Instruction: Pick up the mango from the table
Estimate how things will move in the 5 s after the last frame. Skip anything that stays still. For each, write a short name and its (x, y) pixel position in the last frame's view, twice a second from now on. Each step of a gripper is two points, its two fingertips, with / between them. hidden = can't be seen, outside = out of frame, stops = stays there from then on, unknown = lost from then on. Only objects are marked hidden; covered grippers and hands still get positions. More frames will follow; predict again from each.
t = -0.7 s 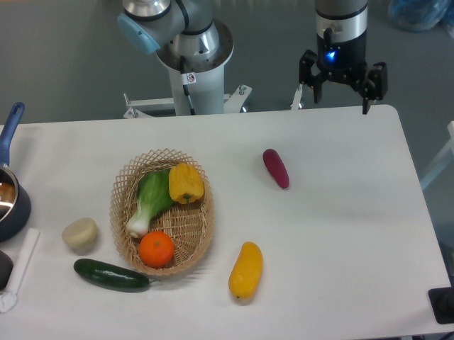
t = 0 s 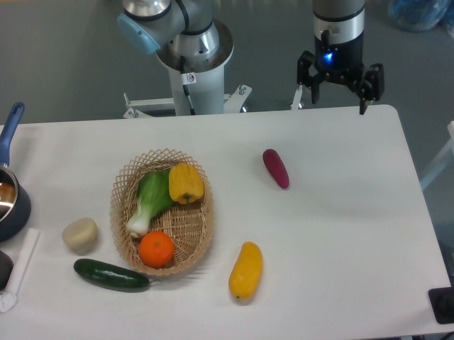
yellow mango: (246, 271) (246, 271) (246, 271) (246, 271) (246, 271) (246, 271) (246, 271) (246, 271) (247, 271) (252, 274) (268, 268)
gripper: (360, 112)/(316, 101) (350, 113)/(308, 103) (330, 140)/(288, 131) (309, 192)/(267, 187) (305, 244)/(263, 237) (286, 262)/(246, 252) (275, 269)/(237, 258) (271, 277)/(233, 265) (267, 277)/(230, 265) (257, 277)/(240, 271) (278, 279)/(260, 274)

